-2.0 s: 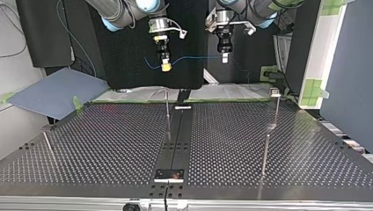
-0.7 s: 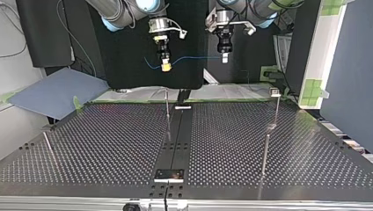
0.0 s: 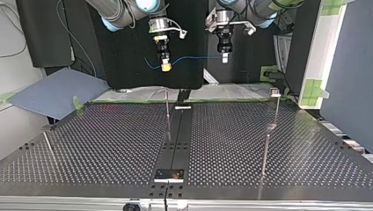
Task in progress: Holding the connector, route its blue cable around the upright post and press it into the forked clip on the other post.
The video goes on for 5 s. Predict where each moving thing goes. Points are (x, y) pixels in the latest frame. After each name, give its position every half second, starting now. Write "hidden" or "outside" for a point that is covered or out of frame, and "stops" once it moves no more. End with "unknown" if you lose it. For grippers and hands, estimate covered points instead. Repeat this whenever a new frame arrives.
thin blue cable: (200, 58) (200, 58) (200, 58) (200, 58) (200, 58) (201, 58) (202, 56) (203, 54) (202, 58) (202, 70) (207, 83)
robot's left gripper: (225, 61) (225, 61) (225, 61) (225, 61) (225, 61) (225, 61) (225, 60) (226, 55) (226, 58) (224, 73) (232, 87)
robot's right gripper: (167, 67) (167, 67) (167, 67) (167, 67) (167, 67) (168, 65) (170, 63) (170, 63) (169, 64) (165, 80) (170, 96)

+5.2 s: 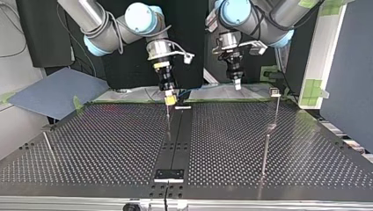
thin blue cable: (209, 87) (221, 98) (235, 110) (242, 124) (244, 136) (249, 144) (249, 150) (242, 149) (237, 146) (232, 143) (228, 137)
robot's left gripper: (237, 88) (254, 98) (284, 115) (295, 135) (296, 152) (300, 156) (309, 163) (290, 157) (279, 153) (274, 150) (277, 149)
robot's right gripper: (171, 100) (181, 107) (183, 117) (187, 130) (186, 140) (193, 143) (189, 147) (186, 145) (183, 137) (178, 127) (171, 113)

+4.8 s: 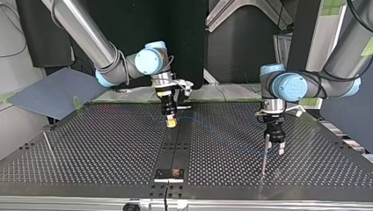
thin blue cable: (230, 142) (225, 130) (221, 122) (218, 114) (215, 110) (214, 108) (214, 105) (214, 103) stops
robot's left gripper: (276, 149) (277, 150) (278, 150) (279, 150) (279, 149) (278, 149) (278, 149) (279, 149) (277, 146) (269, 143) (266, 135)
robot's right gripper: (172, 120) (170, 99) (170, 87) (163, 76) (155, 72) (147, 71) (148, 62) (147, 65) (143, 71) (139, 76) (135, 81)

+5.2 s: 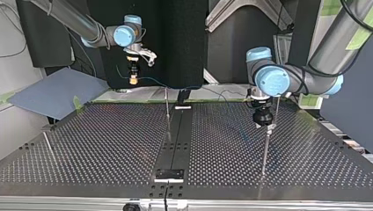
robot's left gripper: (264, 129) (267, 116) (271, 120) (292, 133) (284, 133) (276, 132) (277, 129) (279, 127) (284, 126) (284, 126) (273, 126)

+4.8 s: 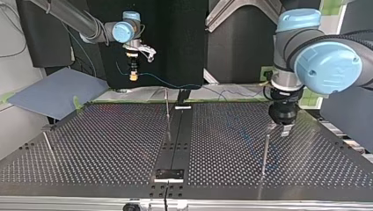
robot's left gripper: (281, 127) (263, 120) (248, 113) (245, 120) (249, 129) (248, 139) (251, 144) (248, 149) (246, 146) (238, 139) (231, 128)

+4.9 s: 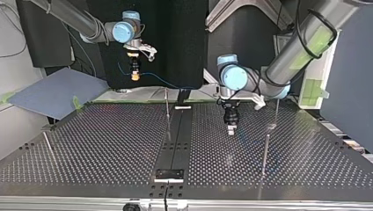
robot's left gripper: (233, 130) (227, 118) (229, 113) (230, 108) (228, 107) (223, 97) (220, 96) (216, 98) (211, 95) (204, 92) (196, 86)

